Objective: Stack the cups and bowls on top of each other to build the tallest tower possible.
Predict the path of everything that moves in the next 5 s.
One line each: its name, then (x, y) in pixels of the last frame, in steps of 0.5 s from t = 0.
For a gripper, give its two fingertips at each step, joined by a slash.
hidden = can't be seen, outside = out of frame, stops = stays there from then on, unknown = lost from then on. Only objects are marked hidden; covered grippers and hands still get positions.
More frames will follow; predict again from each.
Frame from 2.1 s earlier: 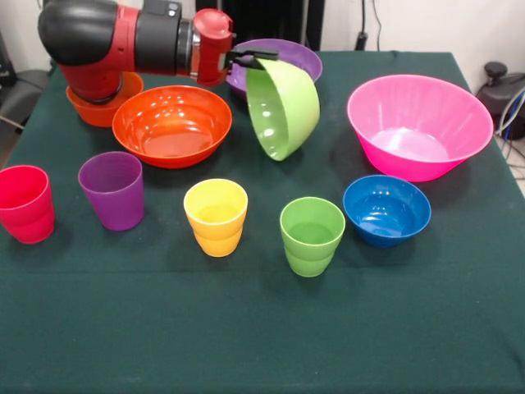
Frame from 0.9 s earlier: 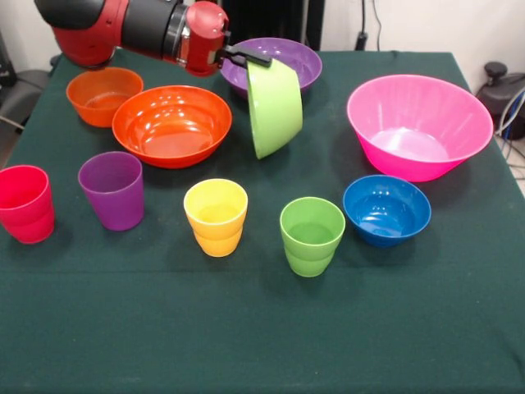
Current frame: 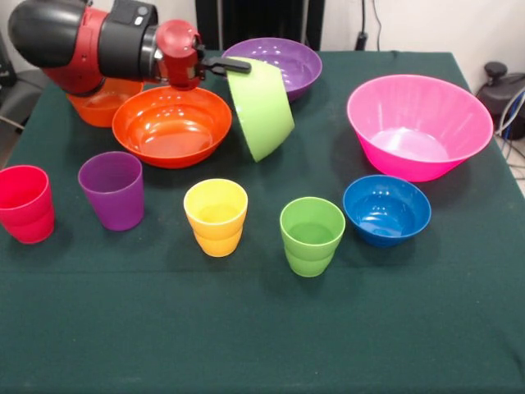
light green bowl: (260, 107) (250, 108) (231, 106) (223, 112) (214, 126) (213, 129) stops
wide orange bowl: (172, 126) (172, 126) (172, 126) (171, 126) (164, 126) (157, 127) (154, 129) stops
small orange bowl: (105, 96) (95, 94) (79, 94) (70, 98) (101, 94) (96, 95) stops
gripper: (249, 72)/(249, 72) (232, 75)/(232, 75) (209, 101)/(209, 101) (199, 119)/(199, 121) (183, 129)/(183, 139) (175, 131)/(177, 141) (175, 132)/(175, 142) (167, 122)/(167, 133) (152, 107)/(150, 118) (143, 109)/(139, 120) (139, 109)/(130, 120)

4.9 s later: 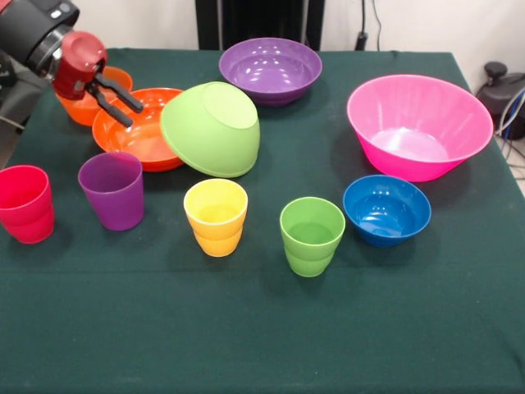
gripper: (137, 112)/(130, 123) (161, 88)/(146, 100) (202, 94)/(184, 104) (259, 123)/(238, 130) (297, 121)/(274, 127) (299, 144)/(280, 146) (292, 156)/(279, 153) (290, 154)/(278, 149) (293, 157)/(281, 151) (291, 161)/(279, 153) (284, 163)/(272, 155)

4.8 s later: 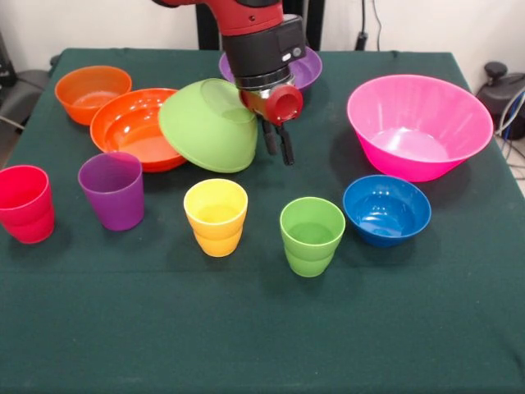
light green bowl: (209, 126) (201, 125) (174, 126) (148, 125) (124, 119) (120, 113) (124, 112) stops
wide orange bowl: (150, 130) (144, 131) (115, 137) (92, 141) (84, 144) stops
small orange bowl: (94, 95) (91, 94) (87, 93) (84, 92) stops
gripper: (285, 163)/(273, 154) (275, 163)/(263, 154) (252, 162)/(243, 152) (212, 167)/(204, 155) (184, 167)/(178, 154) (180, 156)/(174, 142) (178, 137)/(173, 123) (173, 118)/(168, 103) (173, 113)/(168, 98) (205, 90)/(200, 76) (216, 85)/(212, 72)

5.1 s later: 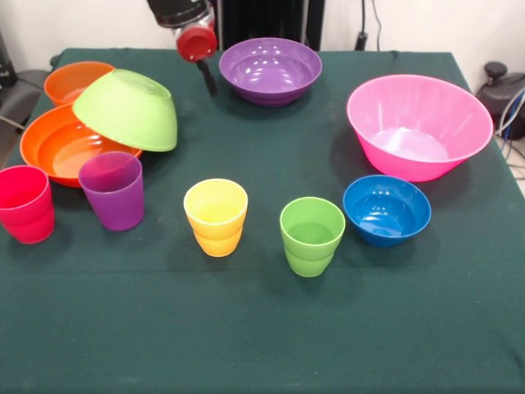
gripper: (212, 91)/(208, 78) (223, 114)/(217, 103) (237, 114)/(230, 103) (238, 114)/(230, 103) (235, 113)/(226, 101) (206, 108)/(198, 95) (187, 106)/(180, 93) (184, 110)/(176, 97) (177, 107)/(169, 95) (163, 105)/(155, 93) (160, 107)/(153, 95)

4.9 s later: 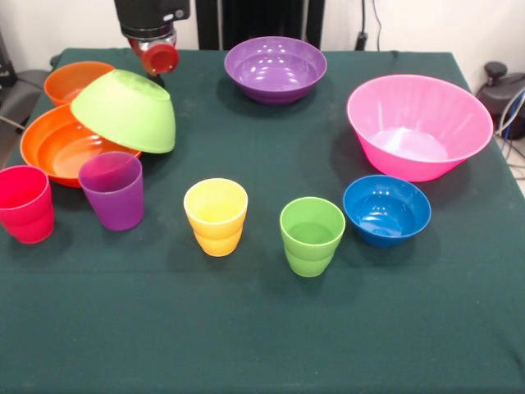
light green bowl: (125, 112) (123, 117) (121, 122) (118, 128) (116, 133) stops
gripper: (160, 107)/(153, 95) (160, 109)/(153, 98) (157, 110)/(150, 99) (151, 108)/(145, 97) (149, 106)/(142, 96) (151, 107)/(145, 97) (159, 110)/(151, 100) (183, 118)/(175, 108) (202, 124)/(192, 114) (208, 132)/(197, 122) (201, 145)/(188, 135)

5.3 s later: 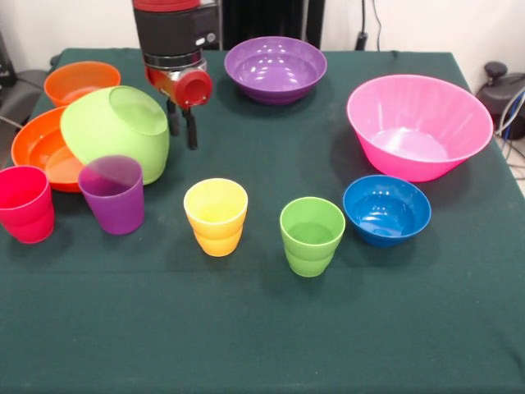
gripper: (189, 147)/(177, 136) (180, 144)/(168, 133) (176, 133)/(165, 122) (169, 119)/(158, 107) (163, 118)/(152, 105) (159, 115)/(148, 103) (159, 116)/(148, 103) (169, 119)/(158, 107) (183, 128)/(172, 115) (192, 141)/(182, 128) (198, 147)/(188, 134)

